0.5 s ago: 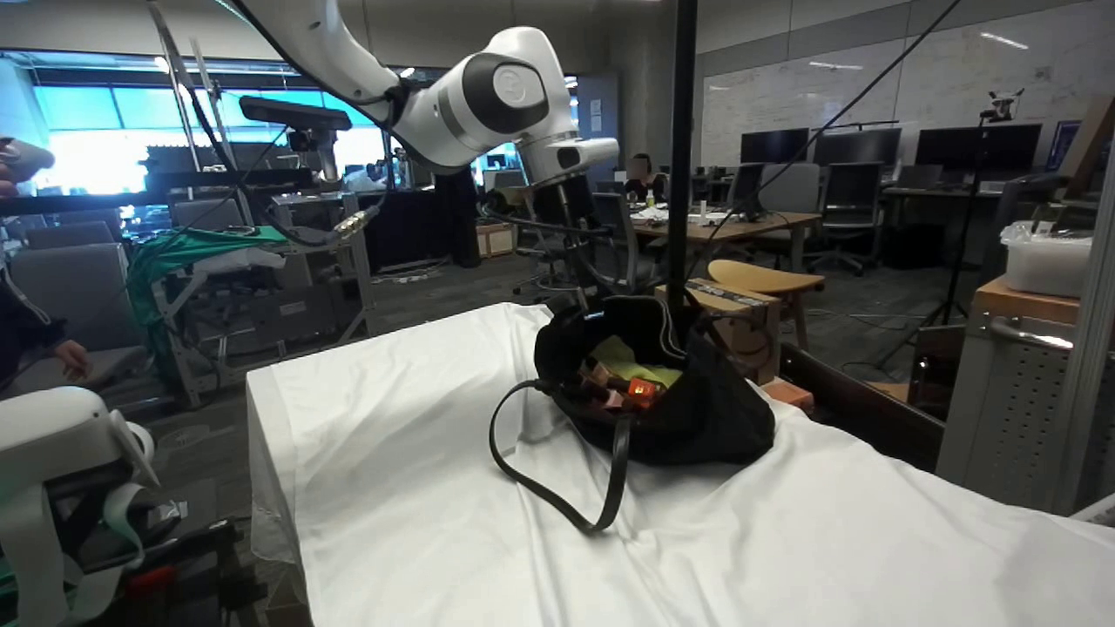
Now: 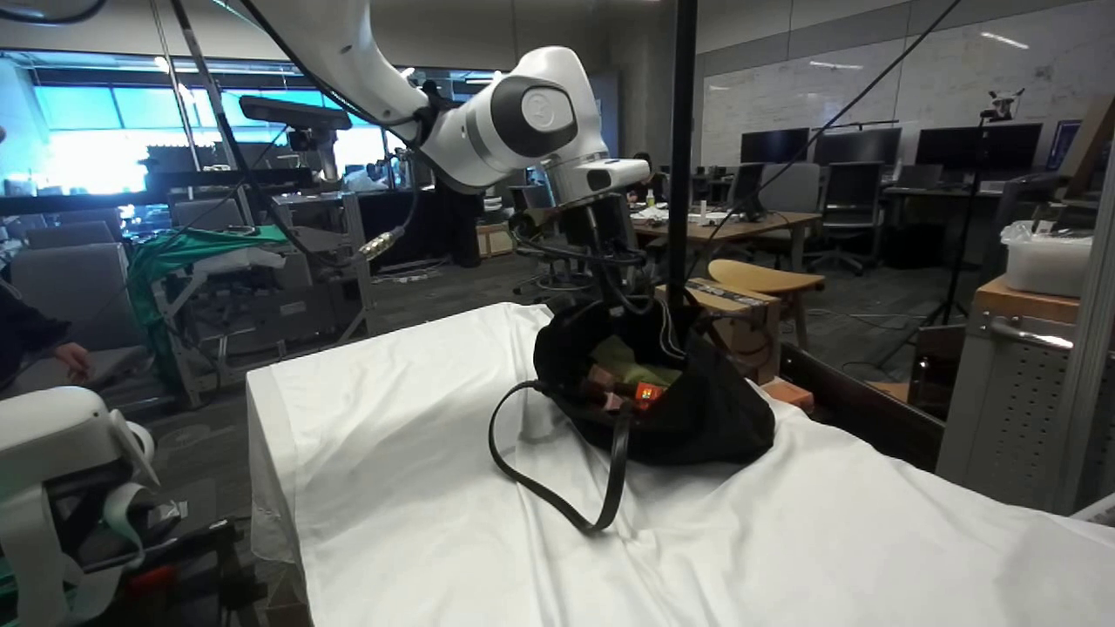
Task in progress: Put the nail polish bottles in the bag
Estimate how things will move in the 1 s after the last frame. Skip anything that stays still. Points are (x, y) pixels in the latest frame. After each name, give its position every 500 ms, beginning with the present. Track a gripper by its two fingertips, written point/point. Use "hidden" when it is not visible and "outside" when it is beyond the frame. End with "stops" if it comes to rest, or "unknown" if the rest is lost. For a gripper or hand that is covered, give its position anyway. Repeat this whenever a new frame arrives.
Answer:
gripper: (625, 331)/(619, 319) (581, 313)/(562, 302) (465, 270)/(437, 267)

